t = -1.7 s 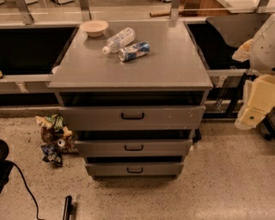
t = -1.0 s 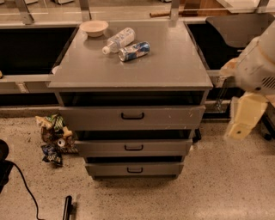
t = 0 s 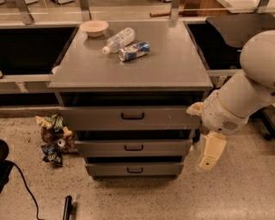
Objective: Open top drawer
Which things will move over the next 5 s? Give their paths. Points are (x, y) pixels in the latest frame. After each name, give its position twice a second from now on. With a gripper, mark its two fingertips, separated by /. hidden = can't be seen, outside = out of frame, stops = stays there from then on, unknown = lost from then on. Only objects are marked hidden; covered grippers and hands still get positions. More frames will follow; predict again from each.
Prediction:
gray top drawer with black handle: (132, 109) (132, 109) (132, 109) (132, 109) (132, 109) (132, 109) (132, 109) (132, 109) (132, 109) (132, 113) (132, 118)
robot gripper with yellow fingers: (187, 111)/(202, 169) (180, 107)/(193, 163) (175, 106)/(187, 159) (170, 105)/(182, 156) (166, 104)/(177, 152) (163, 103)/(172, 149) (162, 100)/(170, 144) (162, 98)/(168, 140) (159, 101)/(164, 136) (158, 107)/(160, 130) (159, 116)/(160, 131)

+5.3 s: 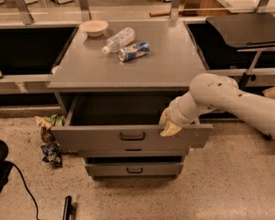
gray top drawer with black handle: (132, 121) (132, 120) (132, 119) (132, 119) (132, 119) (132, 119) (132, 119) (132, 122) (132, 125) (132, 129) (132, 132)
robot gripper with yellow fingers: (160, 123)/(161, 134) (160, 121)/(161, 132) (159, 120)/(161, 131) (159, 107)/(167, 142) (157, 106)/(168, 147) (153, 112)/(166, 148) (150, 118)/(165, 150) (152, 125)/(160, 145) (154, 130)/(160, 145) (158, 135)/(162, 147) (161, 140)/(164, 150)

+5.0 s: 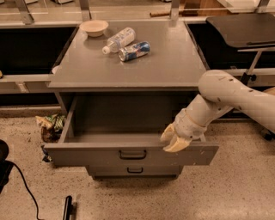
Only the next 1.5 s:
gray top drawer with black handle: (132, 132) (132, 137) stops
robot gripper with yellow fingers: (161, 140)/(164, 150) (163, 148)/(166, 158) (163, 151)/(166, 160) (163, 151)/(166, 161)

